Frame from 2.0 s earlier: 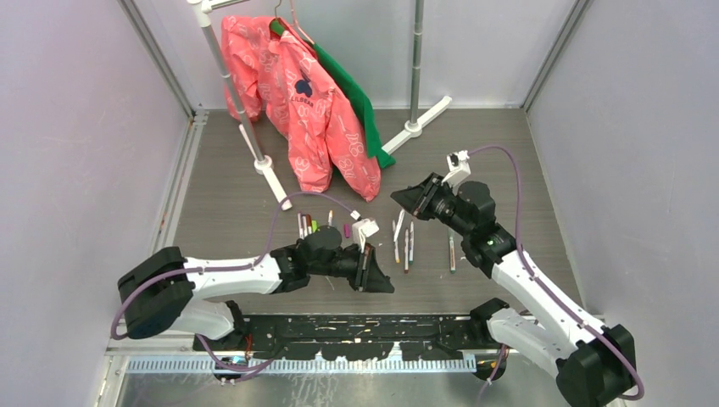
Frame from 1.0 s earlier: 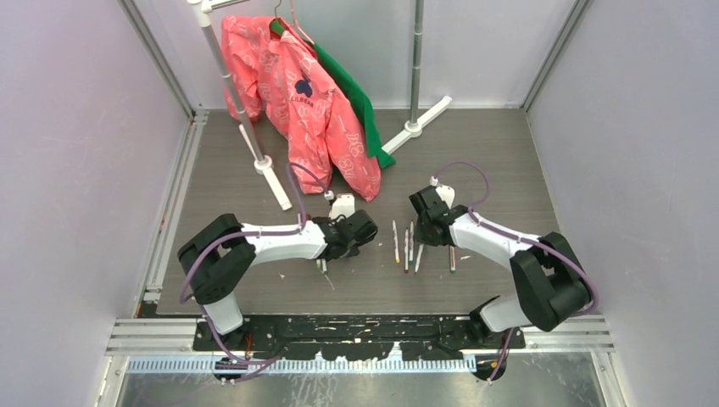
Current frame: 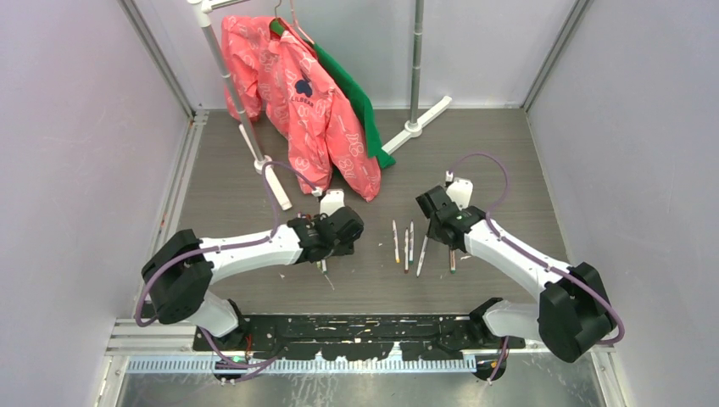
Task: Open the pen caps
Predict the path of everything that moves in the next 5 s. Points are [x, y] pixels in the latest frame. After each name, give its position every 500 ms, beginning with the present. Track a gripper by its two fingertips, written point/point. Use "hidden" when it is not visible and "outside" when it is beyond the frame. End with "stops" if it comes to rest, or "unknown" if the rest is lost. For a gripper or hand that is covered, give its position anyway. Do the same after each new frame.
white pen with teal end: [452, 252] [452, 252] [451, 252] [448, 251] [440, 251] [425, 256] [401, 260] [383, 261] [376, 259] stops
robot's left gripper: [335, 244]/[349, 244] [341, 243]/[356, 243] [343, 241]/[358, 241] [344, 239]/[359, 239] [344, 240]/[359, 240] [354, 241]/[369, 240] [373, 238]/[386, 233] [378, 238]/[390, 233] [379, 237]/[383, 235] stops
robot's right gripper: [440, 231]/[452, 234] [450, 243]/[464, 247] [445, 249]/[458, 253] [443, 250]/[449, 253] [441, 250]/[445, 252] [424, 249]/[428, 249] [396, 261]/[400, 261] [379, 260]/[383, 260] [375, 259]/[379, 258] [375, 262]/[379, 261] [368, 260]/[374, 259]

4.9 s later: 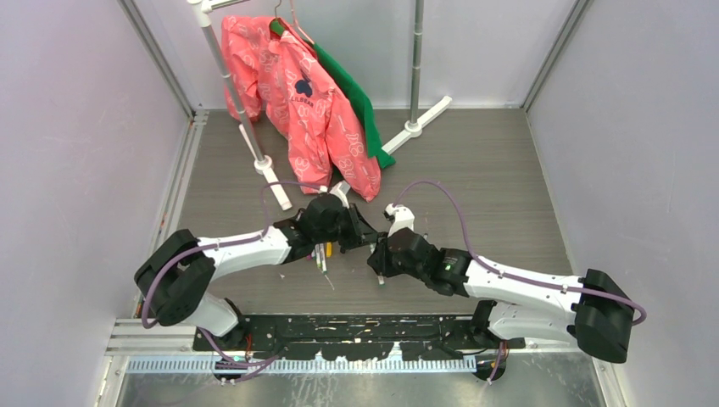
white pen with teal end: [376, 262] [378, 262] [390, 270] [403, 258] [413, 251] stops
grey pen cap: [372, 241] [372, 241] hidden hidden [349, 244] stops
robot's left gripper: [380, 240]/[381, 239] [380, 235]/[382, 234] [366, 216]/[368, 215] [362, 228]/[364, 227] [350, 238]/[356, 236] [346, 240]/[354, 237] [340, 235]/[351, 232] [315, 234]/[327, 230] [319, 222]/[332, 220] stops
robot's right gripper: [369, 261]/[374, 259] [368, 259]/[372, 258] [380, 269]/[384, 268] [400, 248]/[404, 248] [418, 245]/[423, 246] [417, 245]/[421, 245] [414, 243]/[423, 244] [410, 234]/[420, 236] [406, 234]/[416, 235] stops

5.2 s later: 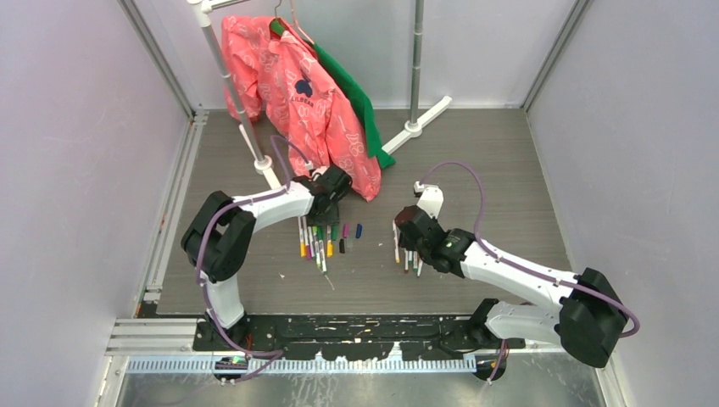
white pen with yellow tip: [329, 233] [328, 233] [325, 234] [323, 230] [329, 230] [333, 230] [332, 230] [325, 246] [321, 268] [329, 289] [324, 288]
yellow pen cap: [329, 248] [329, 248] [327, 250] [326, 245] [332, 249] hidden hidden hidden hidden hidden [335, 307]
robot's left gripper: [319, 224]/[331, 223] [324, 225]/[329, 224] [327, 225]/[328, 225] [321, 217]/[322, 217] [326, 219]/[326, 218] [331, 219]/[332, 219] [332, 220]/[333, 220] [323, 237]/[331, 234] [327, 264]/[328, 264] [334, 284]/[335, 284] [329, 278]/[331, 278]
robot's right gripper: [403, 233]/[413, 234] [405, 236]/[415, 237] [405, 237]/[415, 238] [374, 247]/[387, 245] [346, 253]/[359, 249] [331, 249]/[344, 245] [334, 249]/[336, 248] [324, 265]/[327, 264] [326, 293]/[329, 291] [333, 315]/[337, 312] [330, 310]/[334, 307]

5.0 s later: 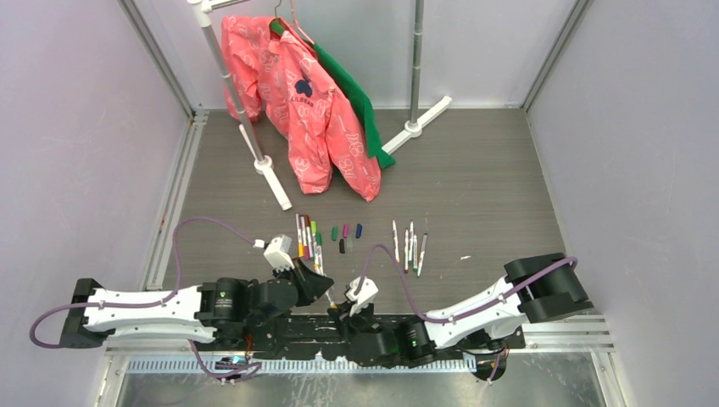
white pen with yellow tip: [324, 288] [324, 268] [329, 240] [337, 224] [334, 222] [344, 220] [370, 234] [382, 239] stops
yellow pen cap: [335, 307] [355, 302] [377, 256] hidden hidden [356, 243] stops
robot's left gripper: [329, 278]/[330, 278] [321, 249]/[323, 248] [327, 223]/[329, 222] [339, 210]/[341, 210] [335, 207]/[337, 207] [348, 207]/[350, 207] [379, 230]/[381, 230] [381, 233]/[390, 232] [374, 224]/[384, 224] [328, 237]/[339, 237] [316, 248]/[326, 247]
robot's right gripper: [330, 309]/[334, 307] [348, 312]/[352, 309] [374, 261]/[379, 260] [370, 241]/[374, 241] [352, 240]/[362, 239] [375, 218]/[389, 218] [404, 223]/[418, 224] stops

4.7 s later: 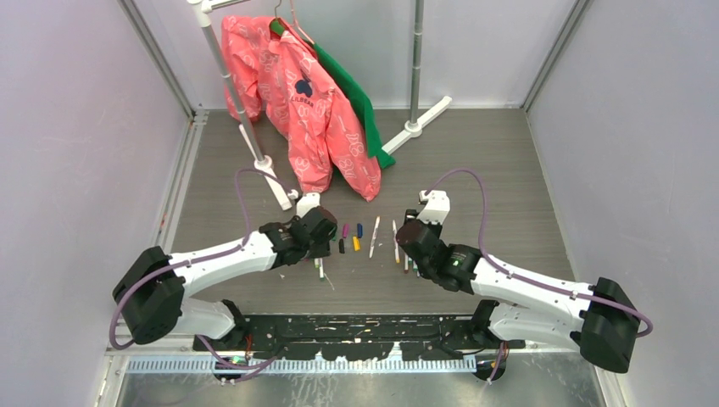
white pen with green tip: [320, 256] [320, 256] [320, 256] [322, 256] [328, 254] [323, 258] [327, 258] [332, 257] [337, 257] stops
robot's left gripper: [317, 247]/[327, 246] [316, 250]/[326, 249] [319, 255]/[328, 254] [319, 258]/[328, 257] [329, 254]/[330, 254] [323, 258]/[324, 258] [319, 259]/[320, 259] [331, 258]/[331, 258] [337, 257]/[338, 257] [340, 258]/[341, 258] [340, 258]/[345, 258]
robot's right gripper: [405, 225]/[420, 226] [404, 225]/[418, 226] [405, 227]/[419, 228] [405, 228]/[420, 229] [406, 227]/[420, 228] [399, 230]/[413, 230] [362, 235]/[380, 233] [343, 240]/[360, 238] [335, 240]/[351, 238] [336, 237]/[345, 236] [339, 234]/[341, 234]

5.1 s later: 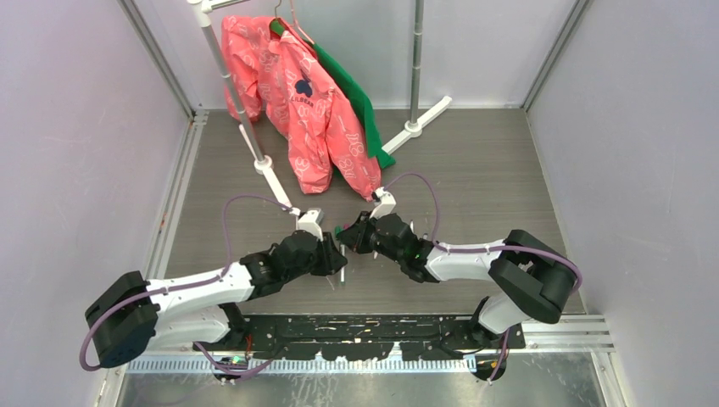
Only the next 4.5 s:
white pen with green tip: [342, 257] [342, 259] [346, 256] [351, 255] [350, 262] [336, 263] [324, 253] [328, 244] [344, 238] [368, 234]
green pen cap: [340, 235] [342, 236] hidden hidden [355, 224] hidden hidden hidden [362, 235] hidden
robot's left gripper: [339, 259]/[346, 259] [346, 262]/[350, 262] [349, 262]/[350, 262] [356, 254]/[357, 254] [359, 277]/[360, 278] [338, 267]/[340, 267] [326, 257]/[328, 257] [331, 247]/[332, 247] [342, 238]/[343, 238] [372, 240]/[373, 240]
robot's right gripper: [340, 234]/[342, 234] [339, 235]/[341, 234] [343, 234]/[345, 234] [351, 223]/[353, 223] [369, 195]/[371, 195] [372, 204]/[374, 205] [364, 231]/[367, 231] [356, 233]/[367, 232] [366, 228]/[379, 228] [392, 219]/[406, 221]

